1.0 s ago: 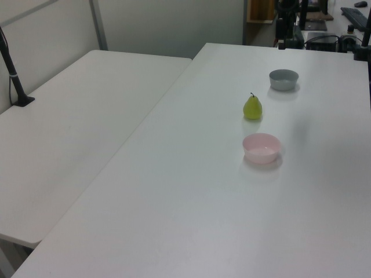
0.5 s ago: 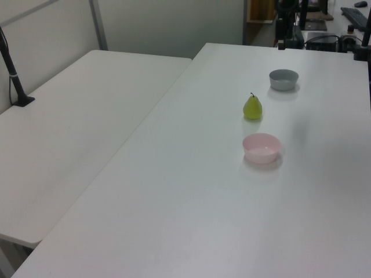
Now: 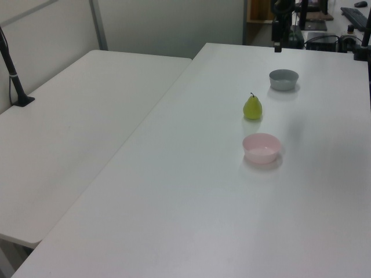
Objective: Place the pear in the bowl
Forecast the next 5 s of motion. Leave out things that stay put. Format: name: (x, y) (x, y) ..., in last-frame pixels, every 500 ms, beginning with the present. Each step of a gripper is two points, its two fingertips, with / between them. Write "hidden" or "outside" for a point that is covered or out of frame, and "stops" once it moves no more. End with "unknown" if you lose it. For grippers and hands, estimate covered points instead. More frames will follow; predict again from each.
green pear: (253, 108) (253, 108) (253, 108) (254, 107) (254, 103) (254, 89) (252, 92) (251, 118) (256, 141) (256, 147) (256, 147)
gripper: (285, 43)/(278, 53) (264, 68)/(258, 80) (252, 94)/(249, 108) (256, 98)/(254, 113) (257, 103)/(256, 115) (260, 80)/(258, 93) (254, 89)/(255, 102) (252, 114)/(255, 130) (257, 136)/(262, 152) (255, 133)/(261, 152) (254, 99)/(253, 116)

